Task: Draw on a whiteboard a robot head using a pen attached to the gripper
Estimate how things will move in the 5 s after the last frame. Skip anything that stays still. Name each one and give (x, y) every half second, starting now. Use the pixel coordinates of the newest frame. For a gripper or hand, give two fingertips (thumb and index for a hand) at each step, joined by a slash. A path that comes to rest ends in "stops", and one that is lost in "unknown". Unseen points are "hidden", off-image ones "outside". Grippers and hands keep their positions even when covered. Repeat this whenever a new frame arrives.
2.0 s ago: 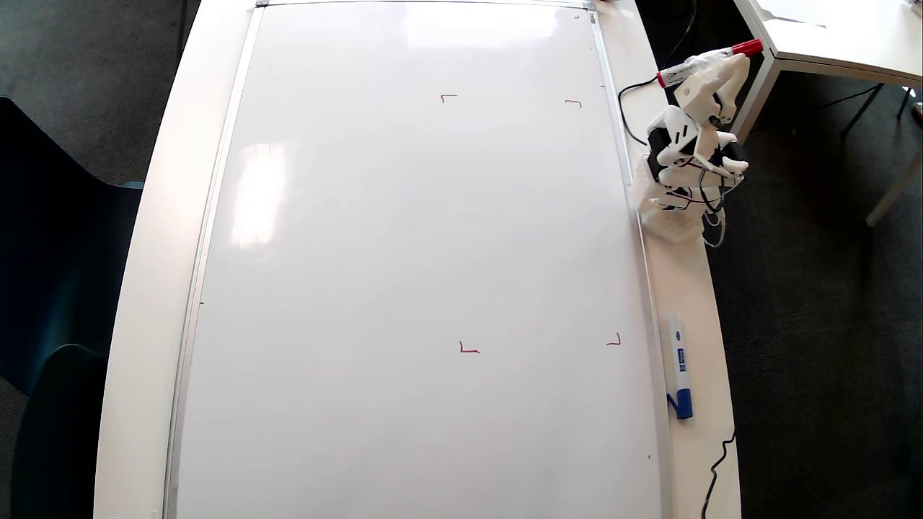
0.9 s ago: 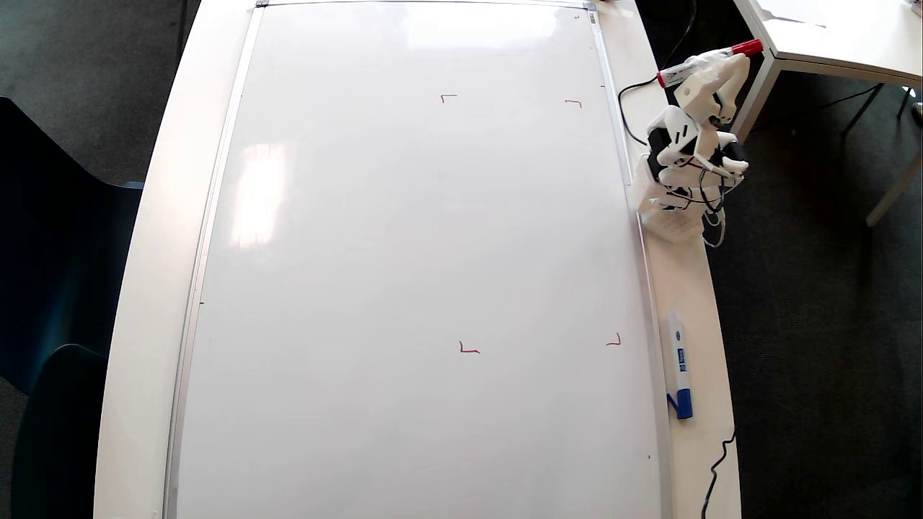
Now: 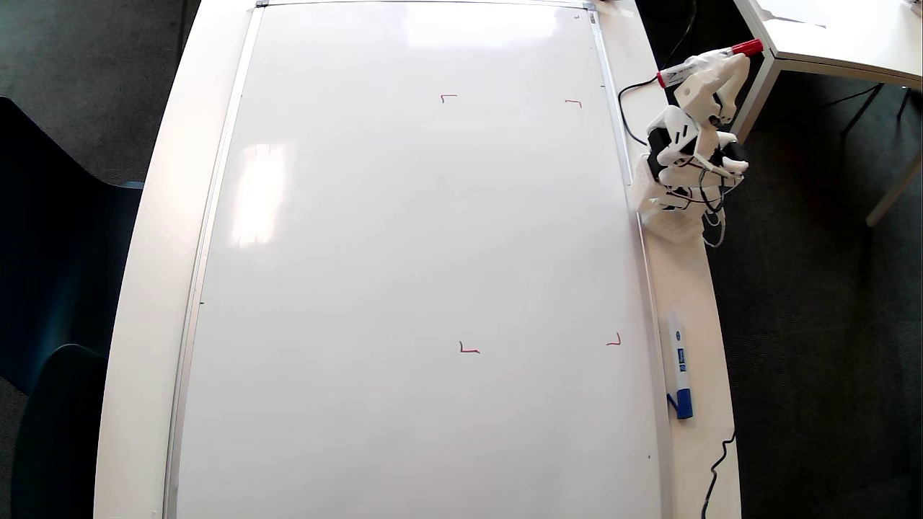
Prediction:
red whiteboard marker: (705, 63) (705, 63) (705, 63) (692, 65) (669, 67) (646, 70) (613, 88) hidden (583, 131) (551, 149) (517, 181)
red marker cap: (747, 48) (747, 48) (747, 48) (730, 46) (701, 44) (672, 41) (610, 58) (573, 83) (640, 46) (880, 159) hidden
human hand: outside outside outside outside outside (916, 79)/(906, 85) (815, 45)/(808, 53) (595, 55)/(562, 86) (644, 32)/(627, 46) (884, 153)/(871, 154) outside
gripper: (749, 55)/(749, 55) (749, 55)/(749, 55) (749, 55)/(749, 55) (749, 55)/(749, 55) (745, 53)/(745, 53) (700, 48)/(700, 48) (604, 76)/(604, 76) (570, 112)/(570, 112) (560, 130)/(560, 130) (520, 154)/(520, 154) (485, 208)/(485, 207)

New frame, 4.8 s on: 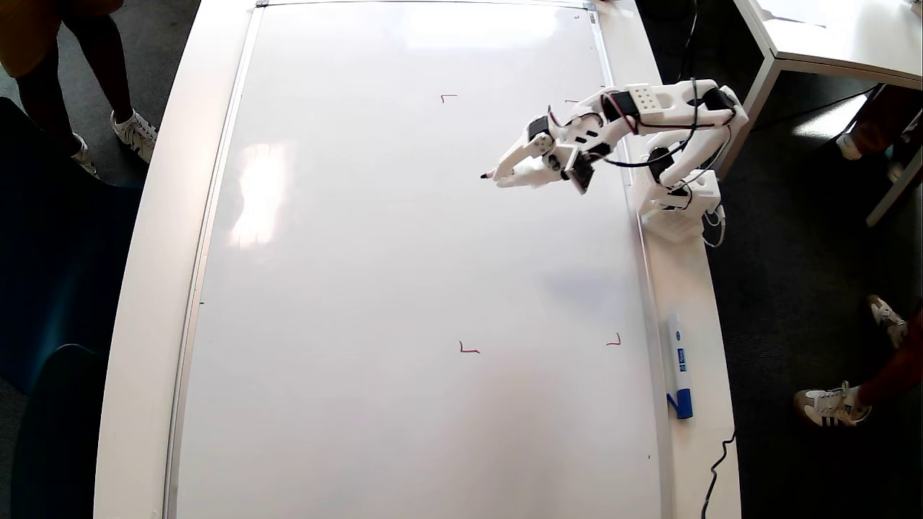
red whiteboard marker: (525, 169) (505, 199) (487, 226) (477, 236) (481, 236) (484, 235) (513, 229) (549, 222) (559, 205) (561, 185) (564, 166)
gripper: (490, 183)/(490, 183) (476, 230)/(476, 230) (453, 253)/(453, 253) (441, 263)/(441, 263) (447, 265)/(447, 265) (455, 266)/(455, 266) (485, 262)/(485, 262) (522, 251)/(522, 251) (541, 247)/(541, 247) (537, 233)/(537, 233) (528, 188)/(528, 188)

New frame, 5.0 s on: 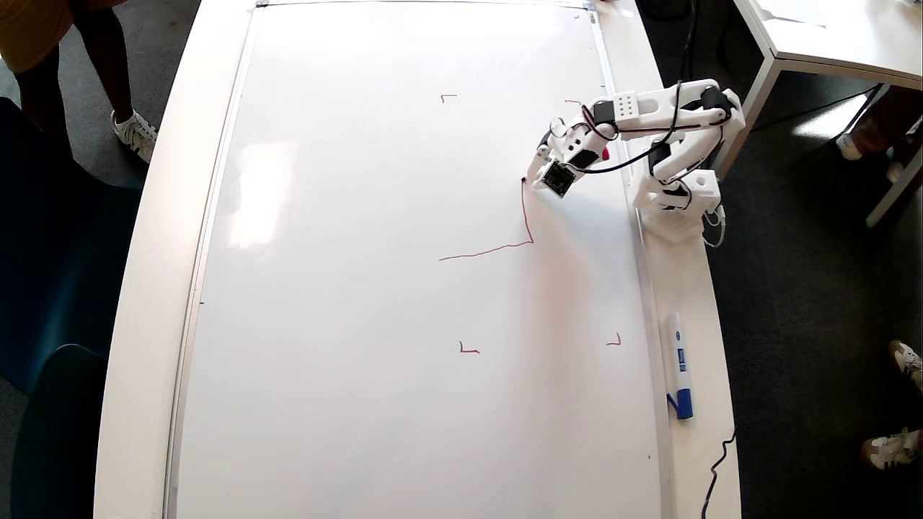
red whiteboard marker: (564, 166) (566, 158) (546, 156) (501, 156) (481, 164) (479, 188) (478, 212) (476, 232) (486, 227) (498, 218) (511, 216)
gripper: (528, 188)/(528, 188) (529, 173)/(530, 172) (512, 175)/(512, 175) (460, 177)/(460, 177) (444, 178)/(444, 177) (444, 212)/(444, 212) (450, 249)/(450, 249) (445, 266)/(445, 266) (465, 248)/(465, 248) stops

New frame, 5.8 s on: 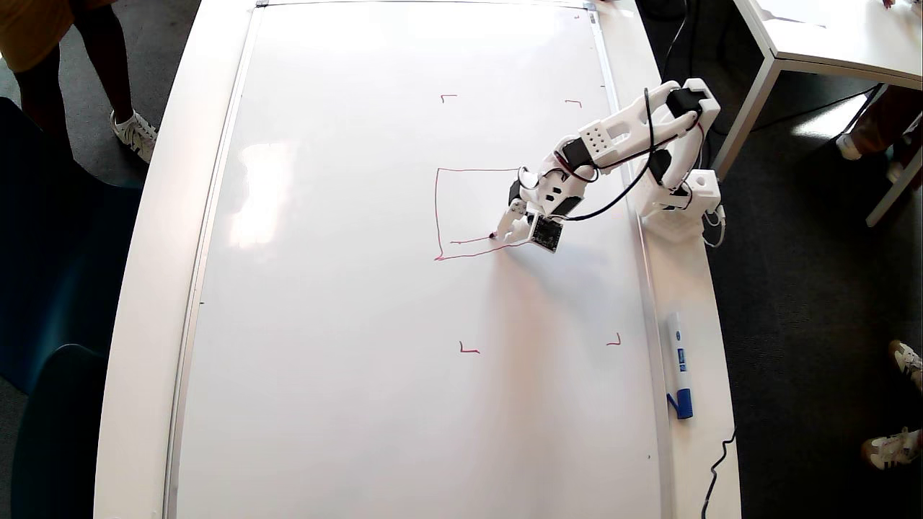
red whiteboard marker: (532, 213) (529, 202) (521, 193) (499, 196) (498, 206) (502, 225) (498, 197) (501, 189) (507, 185) (516, 181) (525, 176)
gripper: (501, 242)/(501, 242) (494, 221)/(494, 221) (489, 217)/(489, 217) (463, 219)/(463, 219) (465, 235)/(465, 235) (471, 253)/(471, 253) (459, 226)/(459, 226) (463, 211)/(463, 211) (465, 211)/(465, 211) (488, 211)/(488, 211) (497, 209)/(497, 209)

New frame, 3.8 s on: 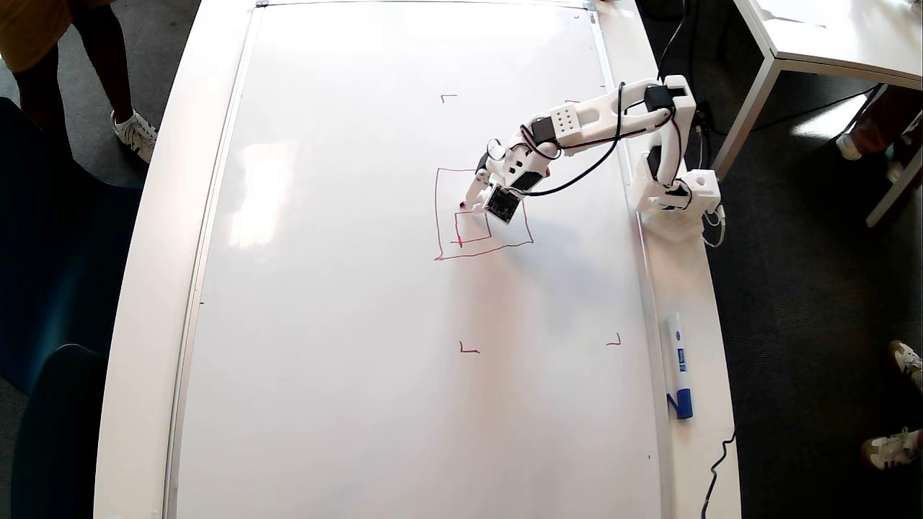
red whiteboard marker: (503, 187) (512, 183) (522, 178) (531, 173) (526, 165) (507, 166) (498, 173) (498, 189) (499, 186) (535, 189) (534, 197)
gripper: (465, 211)/(465, 211) (475, 212)/(475, 212) (497, 211)/(497, 211) (495, 194)/(495, 194) (495, 186)/(495, 186) (464, 182)/(464, 182) (458, 192)/(458, 192) (459, 211)/(459, 211) (460, 209)/(460, 209) (495, 209)/(495, 209) (497, 224)/(497, 224)

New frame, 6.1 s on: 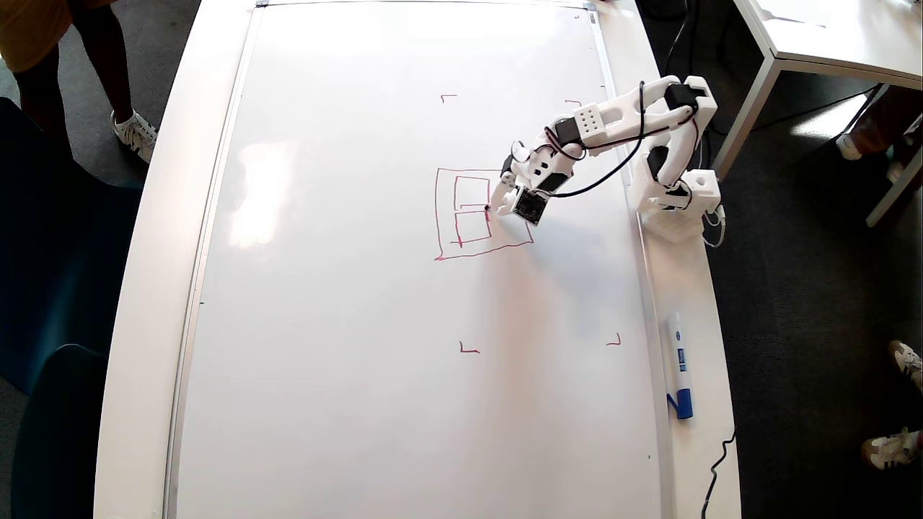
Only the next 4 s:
red whiteboard marker: (528, 190) (539, 187) (548, 191) (547, 196) (535, 196) (534, 190) (528, 179) (508, 176) (490, 193)
gripper: (490, 214)/(490, 214) (503, 210)/(503, 210) (516, 214)/(516, 213) (517, 222)/(517, 222) (500, 224)/(500, 224) (500, 214)/(500, 214) (502, 207)/(502, 207) (455, 197)/(455, 197) (450, 216)/(450, 215)

